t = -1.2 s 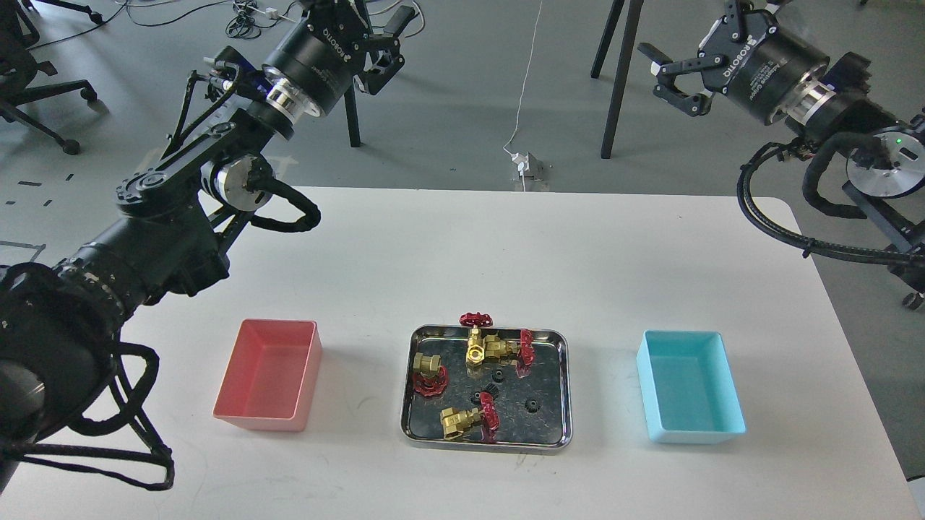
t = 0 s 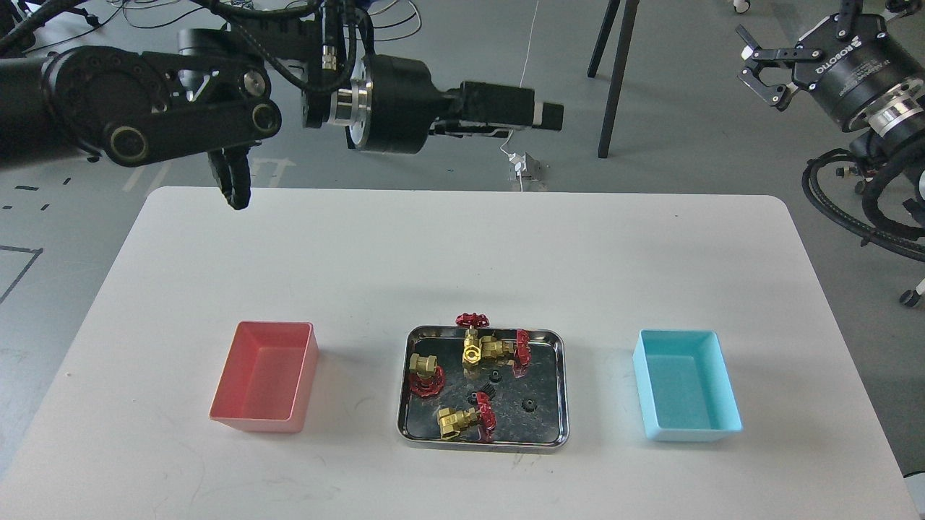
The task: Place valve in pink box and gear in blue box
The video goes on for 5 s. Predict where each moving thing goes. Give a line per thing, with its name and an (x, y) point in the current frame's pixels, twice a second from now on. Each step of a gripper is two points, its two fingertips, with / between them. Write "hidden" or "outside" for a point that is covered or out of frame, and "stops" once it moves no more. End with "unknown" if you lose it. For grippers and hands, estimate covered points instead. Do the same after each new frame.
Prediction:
brass valve with red handwheel: (425, 376) (425, 376) (425, 376) (427, 376) (429, 373) (432, 363) (399, 326) (303, 306) (272, 343) (262, 352) (259, 371)
robot's left gripper: (551, 107)/(504, 123) (406, 321)/(383, 271) (418, 370)/(399, 324) (435, 382)/(421, 348) (428, 376)/(420, 355) (431, 358)/(427, 348) (415, 290)/(409, 282) (293, 319)/(287, 310) (259, 337)/(253, 329) (264, 354)/(252, 338) (295, 299)/(268, 274)
robot's right gripper: outside/(740, 24) outside outside outside outside outside outside outside outside/(696, 4) outside/(694, 19) outside/(674, 39)

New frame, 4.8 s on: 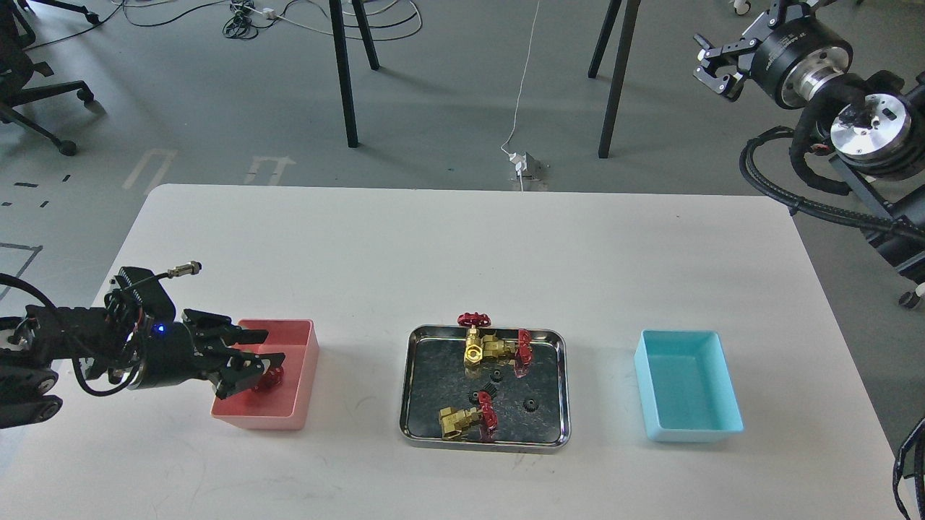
small black gear: (529, 404) (529, 404) (529, 404) (529, 404) (529, 404) (529, 405) (532, 407) (533, 362) (698, 371) (693, 359) (692, 358)
robot's left gripper: (274, 359)/(254, 334) (327, 43)/(316, 80) outside/(399, 33) outside/(413, 56) outside/(420, 65) (380, 5)/(420, 70) (391, 14)/(430, 79) (398, 20)/(438, 85) (431, 20)/(472, 85) (418, 25)/(457, 88) unknown
robot's right gripper: outside/(695, 33) (560, 158)/(598, 183) (566, 396)/(584, 360) (518, 411)/(532, 376) (520, 417)/(531, 387) (523, 424)/(532, 397) (530, 411)/(532, 405) (534, 359)/(535, 357) (693, 376)/(715, 355) (644, 269)/(692, 258) unknown

